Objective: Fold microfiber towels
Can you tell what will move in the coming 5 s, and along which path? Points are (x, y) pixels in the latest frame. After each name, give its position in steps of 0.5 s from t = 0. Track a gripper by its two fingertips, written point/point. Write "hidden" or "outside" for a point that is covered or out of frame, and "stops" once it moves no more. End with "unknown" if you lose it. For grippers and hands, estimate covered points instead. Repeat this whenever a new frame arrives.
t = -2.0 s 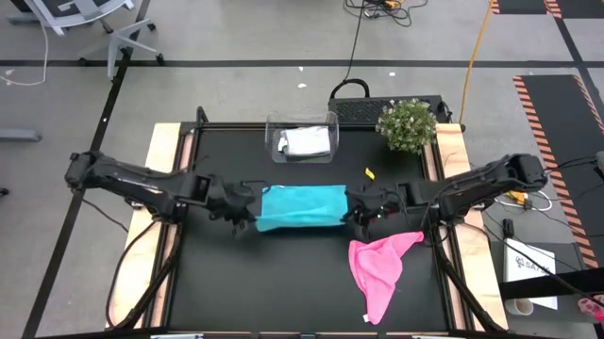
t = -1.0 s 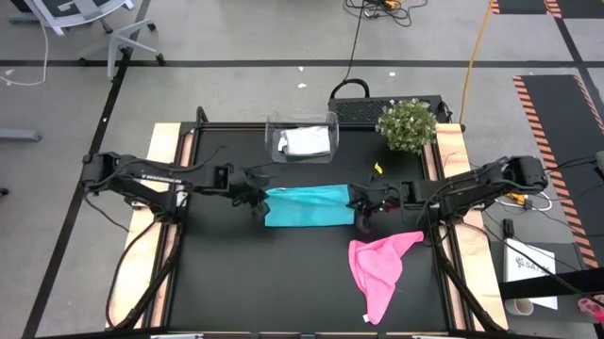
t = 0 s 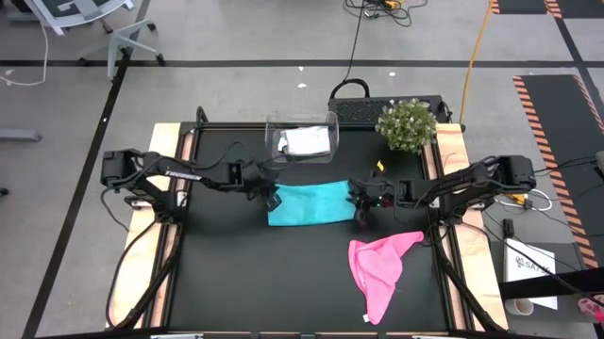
left gripper: (278, 203)/(279, 187) (278, 216)/(281, 201) (271, 230)/(273, 212) (274, 228)/(275, 211) (277, 233)/(277, 218) stops
right gripper: (354, 210)/(347, 199) (358, 208)/(352, 193) (357, 208)/(350, 192) (356, 208)/(348, 192) (355, 210)/(346, 194) (351, 212)/(342, 197) (346, 214)/(339, 198) (347, 210)/(342, 191) (346, 204)/(343, 185) (342, 202)/(339, 182) (340, 202)/(338, 181)

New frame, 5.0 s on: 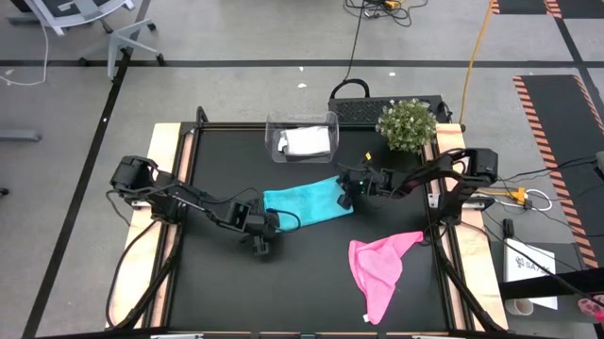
right gripper: (340, 202)/(338, 181) (346, 194)/(343, 178) (346, 211)/(339, 195) (345, 222)/(338, 207) (347, 230)/(340, 216) (348, 230)/(341, 215) (346, 218)/(342, 201) (345, 211)/(342, 196) stops

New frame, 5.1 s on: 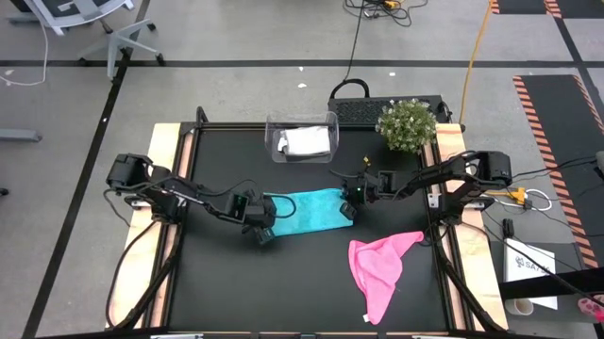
turquoise microfiber towel: (310, 212) (310, 213) (310, 212) (312, 211) (314, 210) (314, 211) (313, 210) (307, 209) (301, 213) stops
left gripper: (271, 234)/(273, 217) (269, 234)/(271, 216) (270, 234)/(272, 216) (273, 234)/(274, 218) (279, 234)/(279, 222) stops
right gripper: (342, 211)/(341, 196) (343, 211)/(342, 197) (345, 209)/(344, 195) (348, 206)/(346, 193) (349, 205)/(347, 192) (348, 203)/(346, 193) (344, 197)/(342, 190) (328, 191)/(326, 186) (308, 199)/(306, 195) (298, 204)/(296, 201) (299, 209)/(297, 204)

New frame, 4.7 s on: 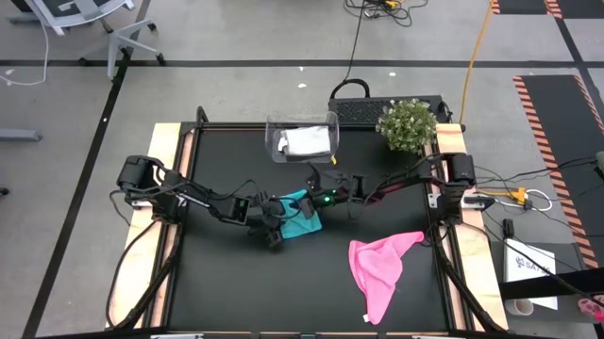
right gripper: (294, 206)/(292, 203) (303, 211)/(301, 205) (310, 216)/(308, 206) (311, 217)/(309, 206) (311, 212)/(309, 204) (311, 210)/(309, 203) (311, 209)/(309, 202) (316, 200)/(313, 194) (325, 187)/(322, 182) (320, 197)/(317, 193) (305, 219)/(303, 215)

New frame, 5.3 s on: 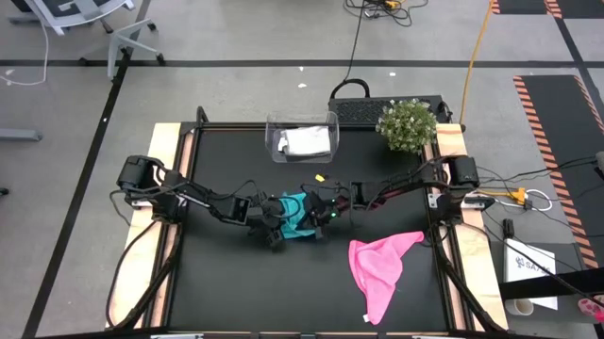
turquoise microfiber towel: (294, 216) (294, 218) (295, 218) (296, 218) (296, 218) (296, 218) (296, 218) (297, 218) (306, 215) (317, 211) (319, 213)
right gripper: (299, 228)/(296, 225) (295, 225)/(292, 219) (299, 229)/(294, 218) (312, 207)/(309, 196) (307, 218)/(305, 207) (303, 225)/(303, 216) (306, 223)/(305, 215) (310, 220)/(308, 215) (332, 215)/(331, 211) (359, 212)/(357, 205) (350, 218)/(346, 205)

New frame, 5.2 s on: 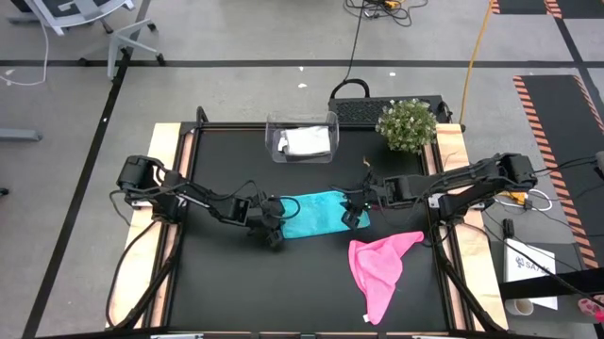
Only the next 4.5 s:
right gripper: (346, 220)/(342, 204) (351, 220)/(348, 203) (356, 220)/(354, 202) (356, 220)/(354, 206) (353, 213)/(350, 203) (352, 213)/(348, 200) (353, 220)/(347, 203) (355, 224)/(347, 209) (359, 225)/(352, 213) (359, 224)/(352, 213)

